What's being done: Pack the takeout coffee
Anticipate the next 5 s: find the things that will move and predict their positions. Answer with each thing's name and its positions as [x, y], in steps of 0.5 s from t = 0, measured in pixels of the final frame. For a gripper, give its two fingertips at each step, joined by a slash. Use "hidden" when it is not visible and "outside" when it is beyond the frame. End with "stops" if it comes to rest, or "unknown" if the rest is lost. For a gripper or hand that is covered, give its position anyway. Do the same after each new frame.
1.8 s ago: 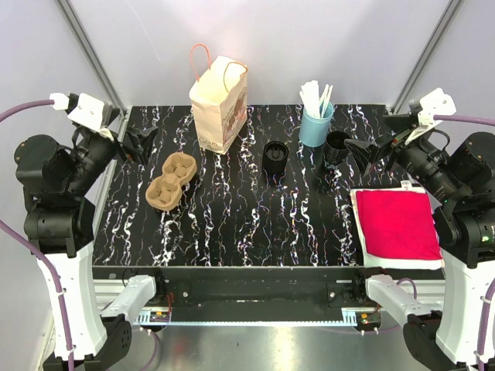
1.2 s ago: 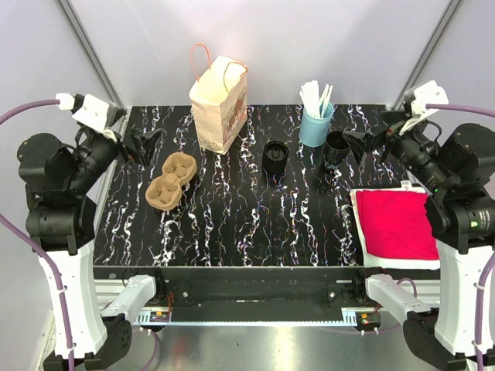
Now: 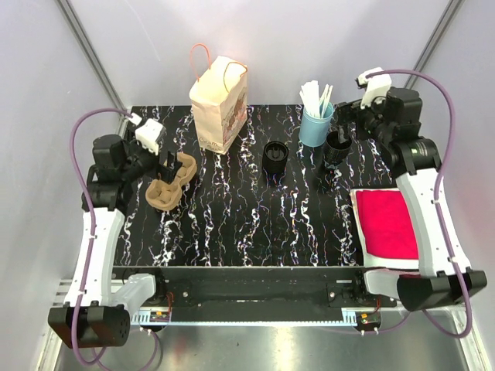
robot's left gripper: [157, 148]/[181, 162] [164, 155]/[187, 171] [167, 162]/[189, 177] [162, 163]/[186, 174] [170, 128]/[194, 141] [165, 124]/[187, 142] [138, 148]/[164, 160] [108, 154]/[137, 154] [106, 167]/[134, 163] stops
robot's right gripper: [339, 123]/[368, 113] [332, 127]/[358, 119] [330, 127]/[354, 120] [328, 126]/[352, 119] [326, 117]/[350, 110] [311, 124]/[332, 114] [256, 143]/[271, 124] [202, 157]/[212, 139] [166, 180]/[173, 160] [169, 189]/[176, 171] [171, 184]/[174, 175]

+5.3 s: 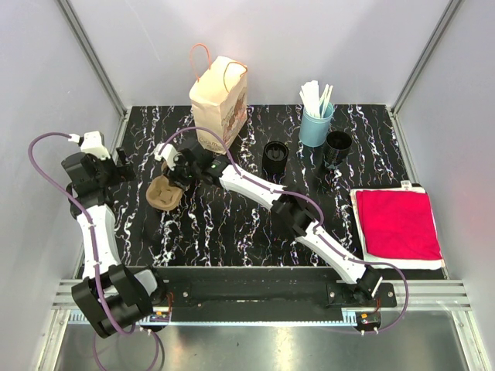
brown pulp cup carrier: [171, 181] [169, 175] [171, 167] [198, 157] [271, 162] [299, 171] [302, 175] [304, 174] [308, 163] [312, 157] [313, 155]
stack of brown pulp cup carriers: [171, 182] [171, 182] [171, 182] [171, 182] [171, 182] [171, 182] [168, 180] [153, 170] stops
robot's left gripper: [104, 170]/[131, 164] [104, 169]/[132, 164] [105, 169]/[132, 164] [116, 163]/[142, 161] [164, 139]/[188, 148] [173, 167]/[193, 180] [161, 172]/[181, 186] [140, 158]/[161, 170] [154, 101]/[180, 116] [203, 82]/[219, 105] [212, 90]/[224, 112]
robot's right gripper: [171, 183]/[174, 176] [167, 177]/[170, 170] [169, 168]/[172, 160] [193, 160]/[197, 151] [267, 166]/[271, 157] [295, 172]/[301, 162] [299, 175]/[305, 165] [300, 176]/[306, 166] [307, 165]/[314, 156] [313, 160]/[320, 151] [314, 158]/[322, 149]

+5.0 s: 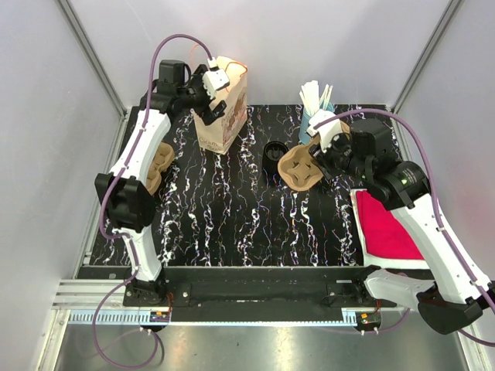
paper bag with orange handles: [220, 104] [219, 105] [218, 107] [216, 119] [215, 121] [215, 121] [214, 124] [213, 150] [225, 177] [234, 186] [234, 186]
brown pulp cup carrier: [313, 155] [312, 154] [312, 151] [312, 142] [314, 136] [316, 139] [314, 139] [312, 135] [312, 129] [309, 118] [289, 106]
robot's left gripper: [212, 90]/[224, 113] [216, 100]/[222, 113] [221, 105]/[223, 108] [219, 120]/[220, 123] [210, 113]/[221, 140] [213, 114]/[219, 132] [216, 125]/[216, 126] [219, 148]/[219, 148] [238, 192]/[238, 193] [236, 197]/[232, 214] [217, 156]/[221, 192]
robot's right gripper: [314, 158]/[322, 149] [312, 157]/[320, 148] [312, 157]/[320, 148] [312, 146]/[321, 138] [312, 135]/[321, 127] [315, 140]/[324, 131] [313, 141]/[322, 132] [310, 135]/[319, 126] [310, 129]/[319, 120] [306, 116]/[316, 107] [286, 109]/[294, 99]

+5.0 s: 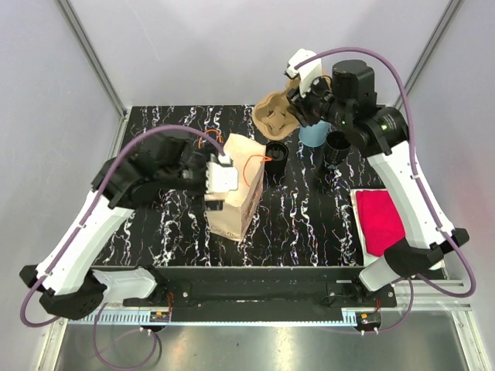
brown pulp cup carrier: [292, 105] [253, 120] [242, 135] [238, 149] [233, 164] [230, 174] [229, 181] [228, 186] [228, 188] [228, 190] [228, 193]
robot's left gripper: [224, 163]/[225, 199] [181, 130]/[201, 160] [173, 119]/[199, 141] [188, 119]/[210, 142] [195, 127]/[207, 138] [200, 131]/[202, 133] stops
robot's right gripper: [289, 106]/[298, 97] [251, 124]/[257, 113] [240, 134]/[245, 124] [240, 149]/[244, 139] [237, 158]/[241, 148] [232, 169]/[235, 158] [233, 175]/[236, 165] [231, 179]/[235, 169] [230, 180]/[234, 170] [228, 182]/[231, 172] [226, 184]/[229, 174]

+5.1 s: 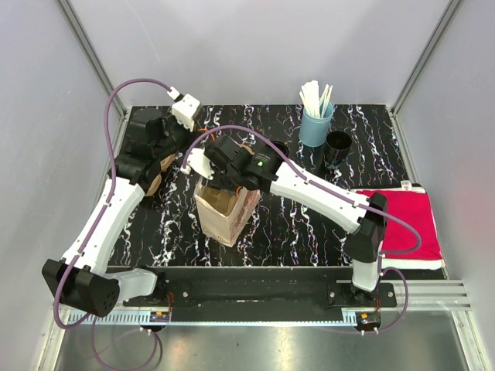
robot's right gripper: [227, 185]/[229, 174] [230, 186]/[233, 176] [233, 193]/[235, 183] [231, 191]/[235, 181] [229, 192]/[233, 182] [228, 195]/[232, 186] [228, 196]/[232, 187] [228, 197]/[232, 188] [225, 200]/[234, 182] [222, 190]/[232, 166] [225, 166]/[238, 136]

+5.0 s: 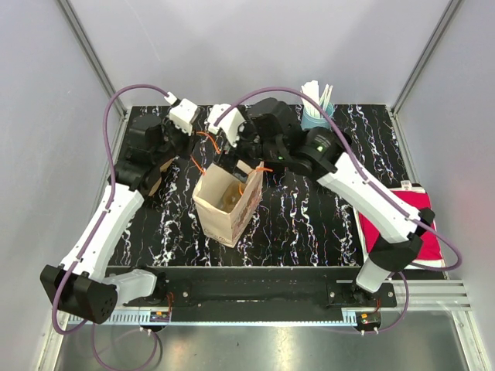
paper bag with orange handles: [228, 192] [228, 192] [228, 192] [228, 192] [229, 192] [230, 192] [227, 190] [230, 165] [209, 173] stops
brown pulp cup carrier: [228, 201] [228, 201] [228, 201] [228, 201] [229, 201] [229, 201] [229, 200] [238, 181] [215, 185] [211, 183] [211, 183]
robot's left gripper: [197, 134]/[200, 136] [186, 124]/[207, 138] [182, 124]/[207, 142] [177, 128]/[202, 146] [173, 128]/[199, 146] [177, 128]/[201, 145] [194, 131]/[194, 131] [192, 107]/[192, 107] [187, 112]/[203, 125] [174, 99]/[201, 120] [154, 125]/[184, 145]
robot's right gripper: [225, 166]/[238, 136] [253, 175]/[263, 142] [260, 188]/[267, 155] [264, 174]/[274, 142] [278, 140]/[298, 113] [271, 178]/[278, 147] [259, 164]/[259, 164] [254, 144]/[254, 144] [249, 171]/[254, 150] [258, 152]/[270, 121] [321, 113]/[348, 99]

